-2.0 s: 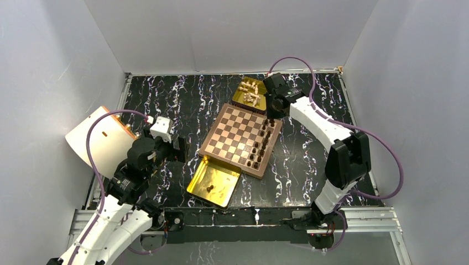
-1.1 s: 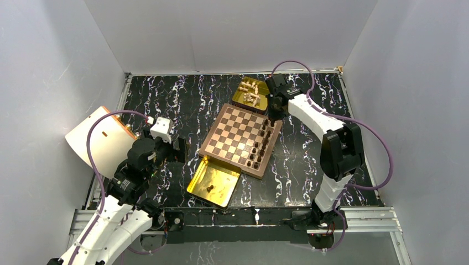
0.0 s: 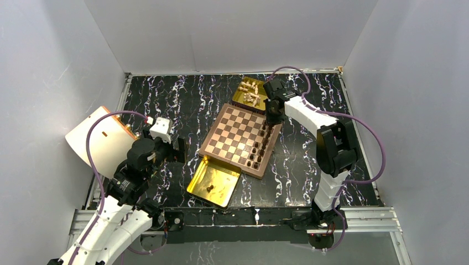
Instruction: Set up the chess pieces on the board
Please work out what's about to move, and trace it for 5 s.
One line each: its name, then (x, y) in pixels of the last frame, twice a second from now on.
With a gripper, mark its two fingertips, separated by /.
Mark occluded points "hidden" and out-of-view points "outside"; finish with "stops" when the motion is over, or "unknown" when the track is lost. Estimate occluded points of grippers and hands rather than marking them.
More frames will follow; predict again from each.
robot's left gripper: (167, 137)/(189, 143) (166, 137)/(188, 142) (166, 137)/(188, 143) (166, 137)/(188, 142) (166, 137)/(188, 142) (166, 137)/(187, 142) (164, 137)/(187, 142) (167, 138)/(188, 143) (189, 152)/(202, 154) (199, 181)/(208, 184) (206, 183)/(212, 185)
robot's right gripper: (270, 124)/(273, 124) (270, 125)/(273, 125) (271, 125)/(274, 125) (270, 125)/(273, 125) (269, 126)/(274, 125) (268, 126)/(275, 126) (266, 120)/(273, 119) (238, 139)/(245, 137) (243, 138)/(250, 136) (254, 137)/(261, 135) (257, 135)/(264, 133)

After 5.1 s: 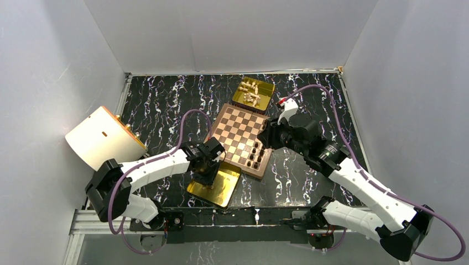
dark chess pawn: (210, 188) (210, 188) (210, 188) hidden hidden hidden hidden hidden (232, 160) hidden hidden
robot's left gripper: (206, 185)/(211, 186) (204, 188)/(209, 190) (206, 189)/(209, 190) (215, 174)/(218, 175) (223, 166)/(226, 167) (224, 167)/(226, 169) (225, 167)/(227, 169) (221, 165)/(229, 171) (213, 160)/(230, 170) (197, 149)/(216, 152) (192, 147)/(210, 154)
robot's right gripper: (258, 135)/(265, 133) (260, 134)/(267, 132) (260, 135)/(267, 133) (249, 144)/(255, 143) (230, 158)/(234, 158) (226, 162)/(229, 162) (226, 163)/(229, 163) (228, 161)/(229, 161) (240, 149)/(241, 149) (253, 135)/(254, 135) (257, 132)/(258, 132)

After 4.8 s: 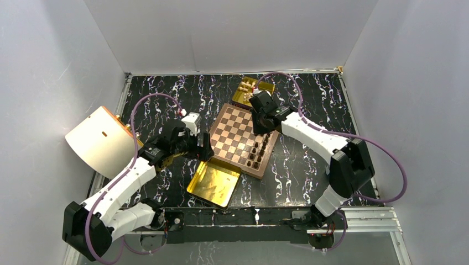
robot's left gripper: (195, 148)/(213, 153) (190, 146)/(209, 153) (190, 146)/(208, 154) (189, 146)/(208, 154) (189, 146)/(208, 154) (189, 146)/(208, 154) (189, 146)/(208, 154) (189, 146)/(208, 153) (193, 127)/(212, 131) (188, 132)/(206, 135) (185, 133)/(204, 136)
robot's right gripper: (256, 132)/(257, 131) (257, 133)/(259, 133) (258, 134)/(260, 134) (259, 134)/(260, 134) (259, 136)/(260, 136) (259, 137)/(260, 137) (258, 137)/(261, 136) (255, 127)/(260, 127) (255, 115)/(275, 115) (266, 134)/(285, 134) (266, 131)/(284, 131)

